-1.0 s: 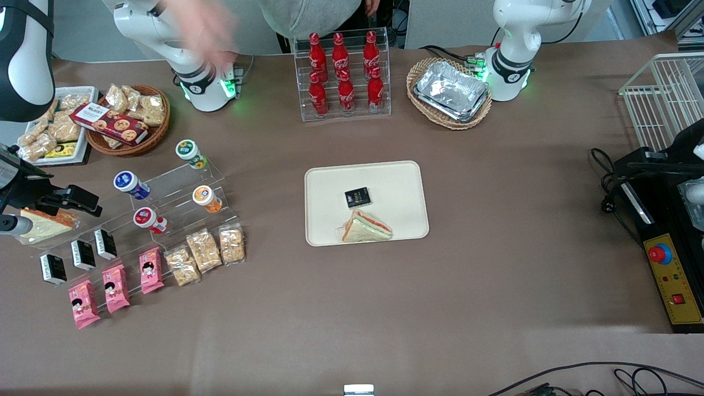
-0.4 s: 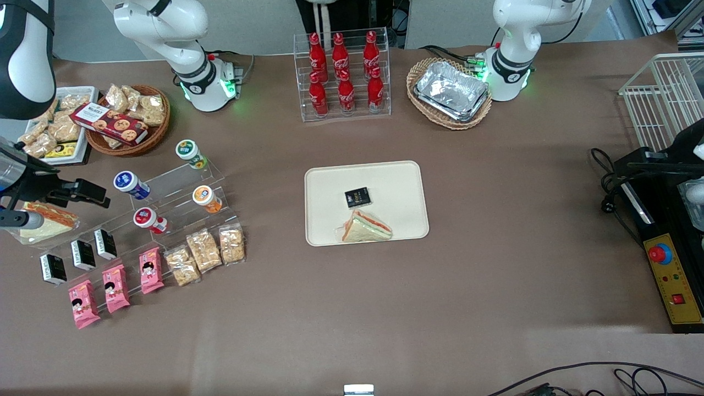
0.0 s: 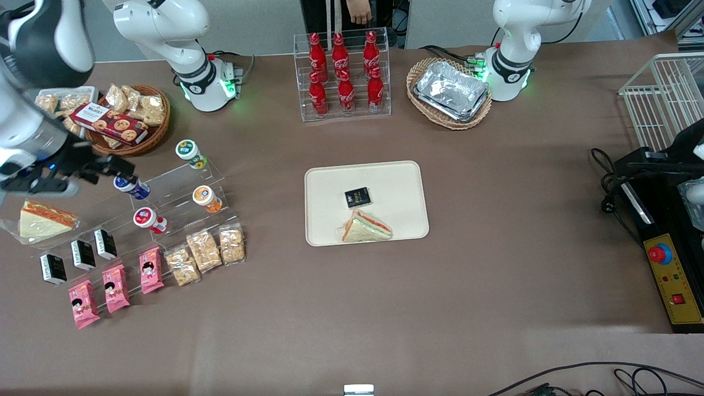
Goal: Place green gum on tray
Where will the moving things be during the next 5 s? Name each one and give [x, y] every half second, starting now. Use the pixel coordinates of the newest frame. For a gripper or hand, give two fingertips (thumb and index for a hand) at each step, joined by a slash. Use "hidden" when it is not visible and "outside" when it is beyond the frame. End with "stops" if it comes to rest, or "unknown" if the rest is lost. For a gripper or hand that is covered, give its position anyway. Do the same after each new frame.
green-lidded gum bottle: [190, 153] [190, 153] [190, 153] [190, 153] [190, 153] [190, 153] [190, 153] [190, 153] [185, 152] [204, 152] [232, 153]
human hand on the left: [353, 21]/[362, 24] [341, 20]/[348, 26] [334, 29]/[342, 36] [328, 26]/[336, 33] [337, 26]/[345, 33] [339, 26]/[347, 33] [344, 27]/[353, 34] [342, 26]/[350, 33] [340, 26]/[348, 32] [350, 20]/[358, 26] [365, 13]/[372, 17]
gripper: [98, 183]/[134, 183] [127, 153]/[159, 153] [140, 148]/[172, 149] [150, 147]/[182, 149] [161, 150]/[191, 153] [172, 150]/[201, 153] [176, 151]/[204, 153] [181, 152]/[203, 154] [180, 153]/[199, 154] [154, 137]/[175, 137] [174, 131]/[198, 132]

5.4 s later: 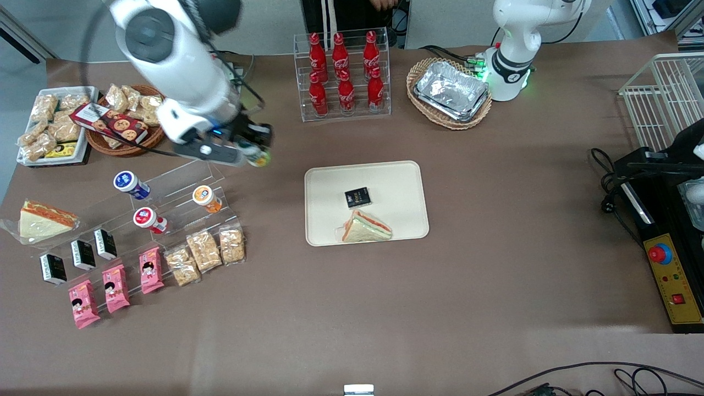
green-lidded gum bottle: [255, 154] [297, 197] hidden hidden hidden hidden hidden [327, 181] stops
human hand on the left: [376, 8]/[384, 10] [329, 27]/[338, 34] [327, 23]/[336, 29] [327, 24]/[336, 30] [331, 25]/[340, 31] [342, 26]/[350, 31] [337, 26]/[346, 32] [322, 27]/[330, 34] [311, 29]/[320, 36] [312, 26]/[314, 34] [318, 21]/[311, 31]
gripper: [242, 144]/[265, 147] [288, 189]/[308, 193] [304, 187]/[322, 189] [314, 185]/[330, 187] [319, 180]/[336, 181] [314, 180]/[339, 181] [294, 183]/[323, 185] [209, 181]/[245, 184] [118, 210]/[156, 208] [66, 216]/[107, 212] [53, 201]/[95, 198]

